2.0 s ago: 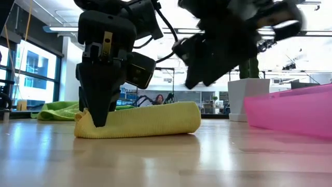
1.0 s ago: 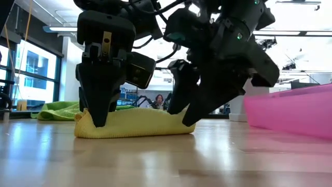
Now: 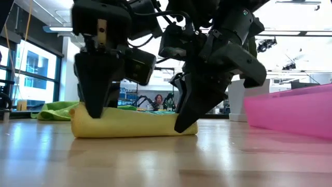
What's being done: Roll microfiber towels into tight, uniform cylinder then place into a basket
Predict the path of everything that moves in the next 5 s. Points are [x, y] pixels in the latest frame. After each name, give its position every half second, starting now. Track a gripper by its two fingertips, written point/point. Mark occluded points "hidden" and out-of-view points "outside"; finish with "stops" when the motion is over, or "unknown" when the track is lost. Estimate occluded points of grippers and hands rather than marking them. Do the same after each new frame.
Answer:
yellow microfiber towel: [133, 124] [139, 125] [157, 123] [162, 121] [167, 122] [157, 123] [144, 123] [138, 123] [139, 123] [149, 123] [153, 124]
robot's left gripper: [92, 104]/[92, 98] [95, 112]/[92, 108] [77, 89]/[69, 85] [127, 75]/[120, 76] [137, 106]/[132, 111] [124, 129]/[120, 129] [74, 131]/[72, 128] [78, 124]/[78, 124] [84, 127]/[84, 126] [99, 126]/[99, 124] [111, 125]/[111, 123]
robot's right gripper: [187, 140]/[186, 140] [188, 141]/[188, 141] [197, 128]/[197, 129] [195, 114]/[196, 115] [201, 125]/[202, 127] [195, 124]/[195, 126] [199, 96]/[196, 104] [253, 81]/[236, 86] [232, 37]/[222, 43] [235, 66]/[208, 67] [217, 109]/[194, 101]

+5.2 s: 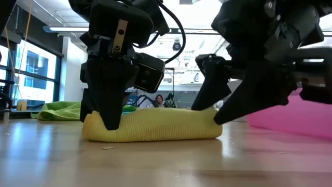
yellow microfiber towel: [153, 125] [154, 125] [157, 124] [166, 120] [171, 120] [175, 122] [178, 122] [172, 121] [165, 120] [163, 120] [162, 121]
robot's left gripper: [111, 125]/[111, 123] [114, 124]/[116, 120] [134, 104]/[133, 94] [118, 84]/[113, 80] [131, 85]/[122, 86] [142, 102]/[135, 110] [150, 108]/[142, 116] [122, 126]/[117, 125] [114, 126]/[113, 124] [122, 120]/[123, 117] [127, 118]/[128, 115]
robot's right gripper: [214, 121]/[194, 112] [210, 139]/[200, 133] [216, 143]/[215, 144] [222, 139]/[222, 139] [220, 137]/[220, 138] [219, 137]/[219, 138] [219, 137]/[219, 138] [220, 131]/[219, 136] [226, 72]/[211, 79] [219, 77]/[207, 76] [207, 117]/[198, 110]

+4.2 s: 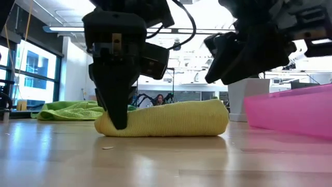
yellow microfiber towel: [163, 119] [162, 120] [161, 121] [160, 122] [161, 117] [164, 107] [171, 99] [189, 97] [243, 79] [284, 84] hidden
robot's left gripper: [115, 124]/[115, 121] [125, 119]/[127, 117] [127, 118]/[128, 115] [130, 117]/[131, 114] [129, 115]/[130, 111] [128, 101]/[128, 99] [137, 86]/[137, 82] [136, 92]/[136, 90] [125, 93]/[126, 91] [151, 80]/[156, 77] [160, 78]/[165, 74]
robot's right gripper: [221, 81]/[207, 80] [214, 89]/[202, 87] [207, 118]/[196, 110] [195, 128]/[185, 119] [194, 138]/[192, 136] [197, 130]/[197, 130] [199, 111]/[199, 111] [211, 109]/[211, 109] [259, 71]/[259, 71] [306, 76]/[306, 76] [298, 101]/[298, 101]

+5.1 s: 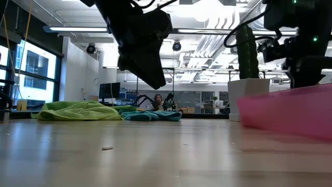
teal microfiber towel: [151, 115] [151, 115] [151, 115] [151, 115] [151, 115] [152, 116] [165, 119] [174, 121] [177, 123] stops
robot's left gripper: [160, 78]/[165, 74] [162, 77]/[167, 73] [161, 77]/[165, 74] [154, 83]/[158, 84] [156, 89]/[162, 88] [154, 113]/[160, 112] [166, 115]/[172, 114] [174, 114]/[180, 111] [182, 73]/[184, 68] [140, 96]/[130, 99] [154, 93]/[146, 97]
robot's right gripper: [295, 103]/[295, 103] [303, 116]/[301, 114] [289, 84]/[285, 85] [222, 53]/[226, 57] [225, 49]/[225, 56] [226, 50]/[226, 56] [226, 50]/[226, 56] [226, 50]/[226, 56] [225, 49]/[225, 56] [213, 54]/[216, 63] [208, 56]/[210, 66]

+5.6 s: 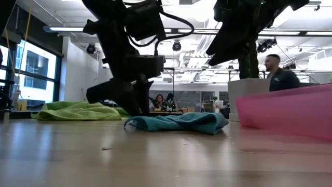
teal microfiber towel: [177, 123] [177, 122] [177, 118] [175, 109] [172, 102] [163, 95] [163, 97] [163, 99] [162, 99] [158, 97] [146, 85]
robot's left gripper: [149, 107]/[143, 112] [150, 109]/[149, 109] [150, 97]/[150, 97] [172, 59]/[172, 59] [151, 52]/[151, 52] [143, 35]/[143, 35] [142, 40]/[142, 40] [143, 42]/[143, 42] [143, 42]/[143, 42] [129, 45]/[129, 45] [124, 34]/[124, 34]
robot's right gripper: [207, 54]/[210, 64] [207, 54]/[209, 64] [197, 53]/[197, 60] [171, 71]/[176, 74] [184, 89]/[190, 86] [193, 87]/[198, 78] [197, 74]/[201, 75] [220, 108]/[220, 102] [210, 130]/[209, 122] [212, 115]/[212, 115] [196, 60]/[196, 60]

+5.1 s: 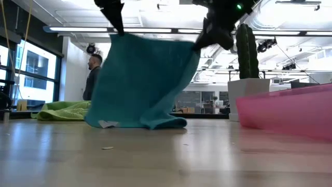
teal microfiber towel: [144, 82] [148, 79] [151, 79] [152, 77] [153, 82] [144, 92] [136, 97] [134, 115] [138, 117] [142, 118] [146, 119]
robot's left gripper: [124, 28]/[124, 28] [119, 14]/[119, 14] [113, 21]/[113, 21] [119, 20]/[119, 20] [106, 36]/[106, 36] [54, 26]/[54, 25] [0, 8]/[0, 8] [83, 74]/[83, 74] [82, 107]/[82, 107] [96, 94]/[96, 94] [95, 97]/[95, 97]
robot's right gripper: [193, 50]/[193, 50] [190, 32]/[190, 32] [197, 47]/[197, 47] [188, 38]/[188, 38] [197, 50]/[197, 50] [228, 75]/[228, 75] [243, 76]/[243, 76] [208, 110]/[208, 110] [201, 112]/[201, 112] [197, 110]/[197, 110] [194, 110]/[194, 110]

